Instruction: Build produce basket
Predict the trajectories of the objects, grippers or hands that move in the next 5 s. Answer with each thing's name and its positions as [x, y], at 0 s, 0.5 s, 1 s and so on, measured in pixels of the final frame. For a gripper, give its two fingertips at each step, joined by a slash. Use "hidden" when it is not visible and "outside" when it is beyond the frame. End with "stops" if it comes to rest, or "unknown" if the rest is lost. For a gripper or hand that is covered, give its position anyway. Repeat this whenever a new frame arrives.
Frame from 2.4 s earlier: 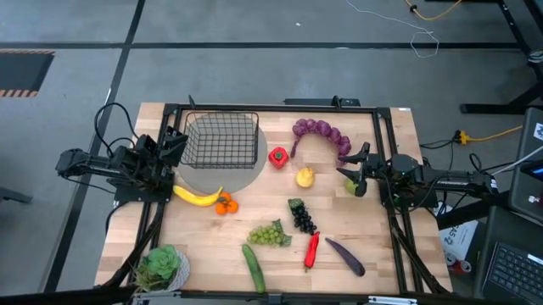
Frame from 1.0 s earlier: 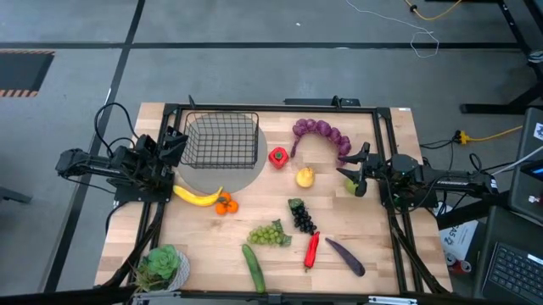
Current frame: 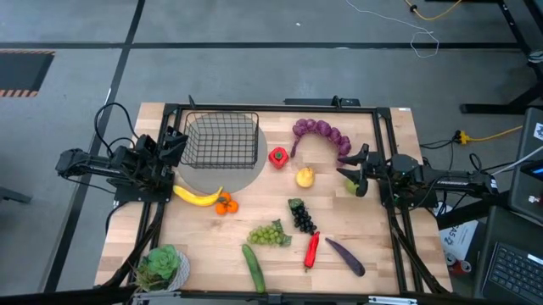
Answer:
robot's left gripper: [186, 136]/[185, 142] [186, 136]/[185, 142] [186, 136]/[185, 142] [213, 154]/[214, 160] [217, 156]/[217, 162] [232, 177]/[230, 184] [245, 191]/[245, 198] [240, 205]/[240, 212] [236, 206]/[236, 212] [233, 204]/[233, 210] [232, 203]/[233, 209]

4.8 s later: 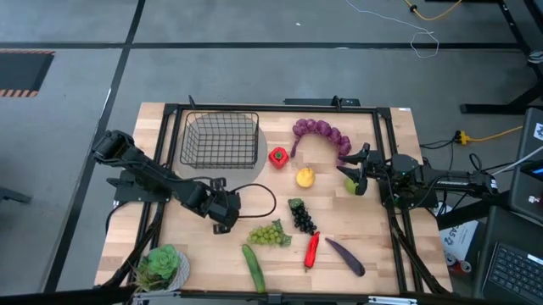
orange tangerine cluster: hidden hidden [259, 200] [251, 154] [237, 148] hidden hidden [232, 154] stops
robot's left gripper: [232, 203]/[233, 209] [232, 204]/[233, 207] [248, 207]/[248, 208] [257, 152]/[257, 152] [233, 125]/[234, 126] [235, 131]/[237, 133] [241, 146]/[243, 149] [234, 166]/[238, 172] [225, 190]/[228, 199] [233, 201]/[236, 209] [239, 200]/[242, 208]

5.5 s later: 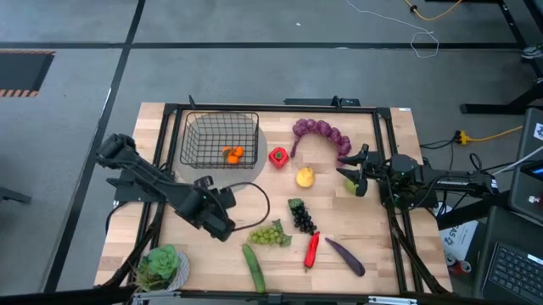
green grape bunch: [270, 235] [270, 235] [270, 235] [271, 228] [270, 212] [269, 197] [242, 157] [216, 117] [207, 107] [204, 106] [204, 113]
robot's left gripper: [221, 200]/[224, 208] [241, 210]/[243, 218] [266, 229]/[266, 237] [266, 233]/[266, 241] [265, 235]/[265, 235] [262, 194]/[262, 194] [234, 121]/[234, 121] [211, 108]/[211, 108] [199, 107]/[199, 108] [200, 104]/[202, 105] [203, 113]/[205, 114]

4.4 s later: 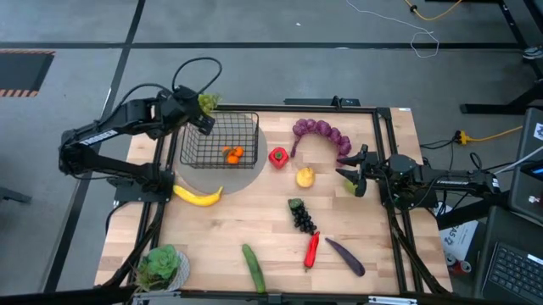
green grape bunch: [204, 104] [204, 112] [204, 119] [203, 135] [202, 152] hidden hidden hidden hidden hidden hidden
robot's left gripper: [199, 104]/[201, 105] [203, 110]/[205, 111] [201, 115]/[203, 117] [202, 118]/[207, 123] [206, 120]/[211, 125] [232, 139]/[237, 144] [241, 154]/[244, 160] [237, 159]/[240, 166] stops
robot's right gripper: [336, 170]/[337, 161] [336, 170]/[337, 161] [336, 170]/[337, 161] [336, 170]/[337, 161] [336, 170]/[337, 161] [336, 170]/[337, 161] [335, 170]/[337, 162] [345, 165]/[348, 158] [357, 172]/[362, 169] [362, 178]/[367, 174] [362, 182]/[367, 177]

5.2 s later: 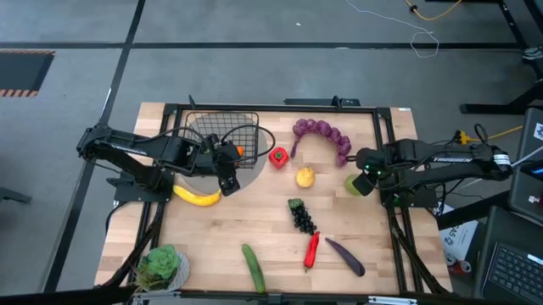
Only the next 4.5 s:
green pear: [356, 184] [356, 185] [360, 191] [324, 176] [288, 162] [255, 140] [240, 147] [239, 144] [237, 141] [236, 139]
robot's right gripper: [362, 183]/[367, 178] [364, 180]/[366, 178] [363, 182]/[364, 182] [335, 165]/[335, 165] [302, 153]/[302, 153] [270, 134]/[270, 134] [244, 134]/[244, 130] [271, 140]/[271, 133] [326, 154]/[325, 147] [322, 165]/[323, 158]

